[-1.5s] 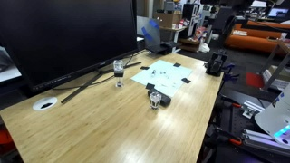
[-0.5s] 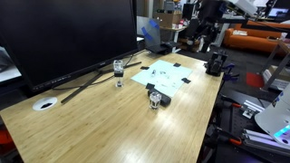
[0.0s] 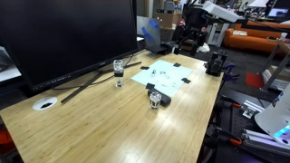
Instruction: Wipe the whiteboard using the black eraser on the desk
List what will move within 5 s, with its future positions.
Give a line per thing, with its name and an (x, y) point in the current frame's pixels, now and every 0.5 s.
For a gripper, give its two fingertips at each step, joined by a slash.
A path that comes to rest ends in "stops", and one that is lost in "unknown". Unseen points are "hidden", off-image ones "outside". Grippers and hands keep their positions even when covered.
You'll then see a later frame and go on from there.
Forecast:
black eraser: (159, 97) (159, 97) (159, 97) (159, 97) (159, 97) (159, 97) (160, 97) (160, 96) (161, 93) (163, 89) (166, 88)
gripper: (191, 55)/(176, 54) (188, 55)/(174, 53) (173, 68)/(160, 68) (167, 82)/(155, 87) (165, 87)/(157, 94) (163, 90)/(155, 97) (162, 92)/(155, 98) (161, 94)/(157, 98) (161, 89)/(157, 93) (164, 86)/(160, 89) (167, 86)/(164, 89)

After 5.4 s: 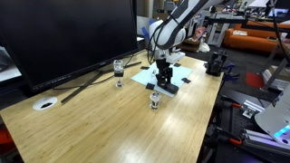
black eraser: (168, 87) (173, 83) (177, 82) (176, 83) (173, 87) (170, 88) (165, 82) (162, 81) (162, 81) (165, 81) (169, 77)
gripper: (169, 85)/(165, 88) (176, 82)/(171, 84) (179, 81)/(174, 83) (179, 81)/(174, 84) (175, 86)/(170, 89) (171, 88)/(167, 91) (167, 79)/(163, 81) (163, 79)/(159, 81) (163, 82)/(160, 85) (166, 81)/(162, 83) (173, 76)/(167, 77)

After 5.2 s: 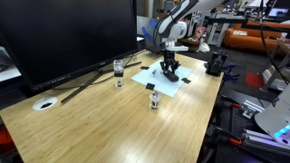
black eraser: (171, 76) (170, 75) (164, 72) (158, 71) (157, 71) (162, 73) (169, 76) (171, 78) (167, 75) (160, 71) (161, 70)
gripper: (173, 76)/(168, 77) (174, 75)/(168, 75) (166, 72)/(160, 72) (161, 72)/(155, 71) (160, 72)/(154, 71) (165, 74)/(159, 73) (173, 77)/(166, 77) (175, 79)/(168, 78) (170, 75)/(163, 74) (163, 73)/(157, 71) (164, 71)/(158, 70)

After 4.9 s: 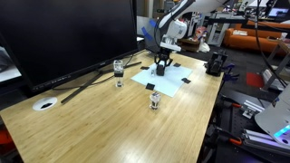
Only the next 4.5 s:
black eraser: (160, 70) (163, 72) (168, 76) (173, 81) (176, 89) (177, 98) (177, 101) stops
gripper: (164, 71)/(158, 70) (166, 73)/(160, 72) (170, 76)/(164, 75) (175, 82)/(168, 81) (179, 88)/(172, 89) (178, 97)/(173, 100) (180, 99)/(172, 105) (181, 98)/(171, 105) (180, 95)/(170, 102) (182, 86)/(171, 92)

